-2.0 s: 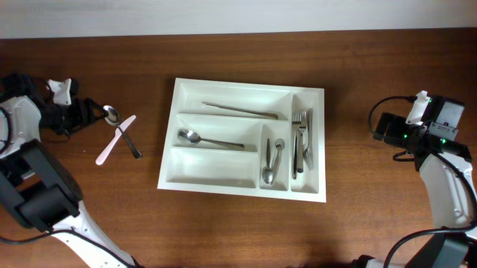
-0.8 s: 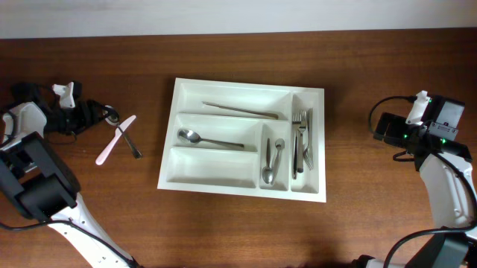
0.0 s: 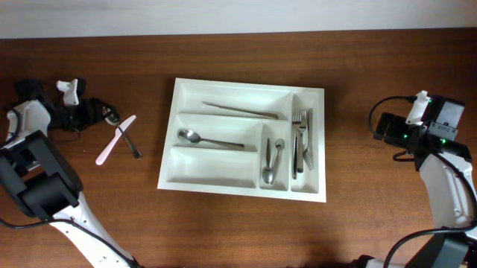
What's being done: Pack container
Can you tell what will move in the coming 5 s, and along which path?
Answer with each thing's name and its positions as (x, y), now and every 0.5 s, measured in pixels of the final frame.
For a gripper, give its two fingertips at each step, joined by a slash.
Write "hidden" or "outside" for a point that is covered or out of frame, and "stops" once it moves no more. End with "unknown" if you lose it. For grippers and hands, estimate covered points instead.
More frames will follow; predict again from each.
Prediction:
large metal spoon: (121, 130) (121, 130) (124, 131) (111, 117) (99, 103) (159, 97) (207, 95) (206, 102) (205, 110) (206, 122) (209, 131)
robot's left gripper: (101, 115)/(113, 109) (106, 117)/(115, 112) (111, 117)/(112, 117) (111, 121)/(111, 121) (90, 79)/(90, 79) (163, 71)/(163, 71) (196, 77)/(196, 77) (172, 66)/(172, 66) (166, 82)/(166, 82) (184, 113)/(184, 113) (190, 130)/(190, 130)

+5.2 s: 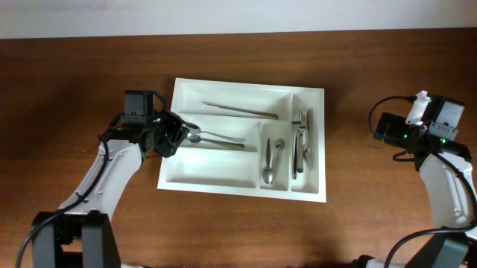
robot's left gripper: (188, 131)/(188, 131) (188, 128)/(192, 117) (148, 99)/(161, 82) (63, 139)/(92, 129) (73, 143)/(101, 145) (83, 137)/(110, 144) (87, 122)/(107, 135) (110, 136)/(123, 147) (115, 141)/(122, 146) (118, 144)/(119, 145) (115, 108)/(117, 110)

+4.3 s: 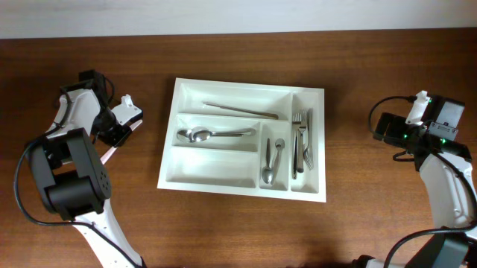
pale pink plastic knife: (120, 142) hidden hidden (217, 162) (214, 172) (213, 175) (213, 175) (213, 175) (213, 175) (217, 177) (225, 179)
robot's left gripper: (118, 143)/(119, 144) (110, 120)/(112, 121) (175, 119)/(176, 122) (220, 160)/(219, 162) (217, 139)/(215, 172) (133, 64)/(164, 94) (49, 84)/(95, 91) (112, 106)/(118, 107) (153, 152)/(153, 152) (159, 158)/(159, 158) (156, 165)/(156, 165)

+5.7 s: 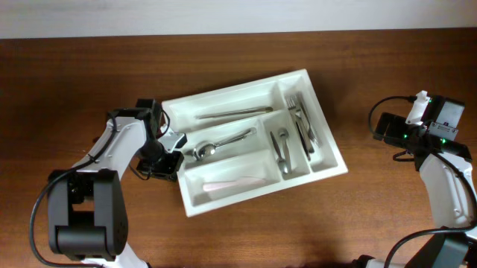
pale pink plastic knife: (234, 183) (248, 186) (247, 186) (241, 185) (238, 184) (238, 184) (237, 184) (235, 183) stops
robot's left gripper: (175, 180)/(175, 180) (148, 169)/(150, 169) (157, 152)/(162, 151) (154, 131)/(161, 130) (151, 112)/(160, 112) (151, 128)/(160, 128) (154, 126)/(162, 126) (155, 110)/(163, 110) (157, 90)/(164, 91) (166, 111)/(178, 109) (163, 121)/(177, 120)

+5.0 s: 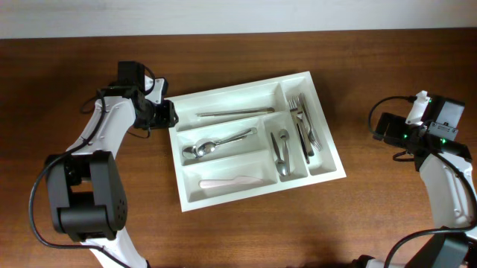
pale pink plastic knife: (231, 182) (225, 182) (219, 182) (214, 181) stops
white cutlery tray: (250, 140) (247, 142) (244, 143) stops
robot's left gripper: (163, 122)/(177, 120) (163, 124)/(177, 123) (169, 116)/(174, 116) (163, 106)/(171, 105) (151, 103)/(181, 102) (81, 47)/(121, 41) (54, 55)/(96, 46) stops
robot's right gripper: (380, 123)/(416, 133) (380, 123)/(416, 133) (380, 123)/(416, 133) (380, 123)/(416, 133) (380, 123)/(416, 133) (380, 123)/(416, 133) (380, 123)/(416, 133) (347, 107)/(390, 104) (358, 144)/(410, 132) (326, 168)/(364, 158) (320, 172)/(355, 165)

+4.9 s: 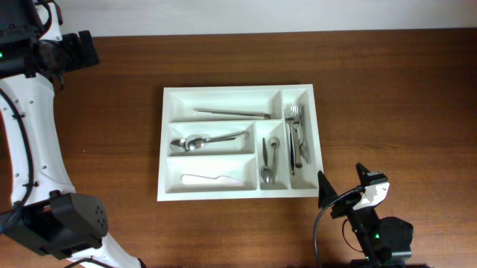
robot's left gripper: (53, 56)/(96, 47) (53, 56)/(96, 47) (55, 56)/(98, 47) (89, 83)/(140, 83) (108, 148)/(154, 148) (117, 166)/(160, 166) (120, 170)/(162, 170) stops

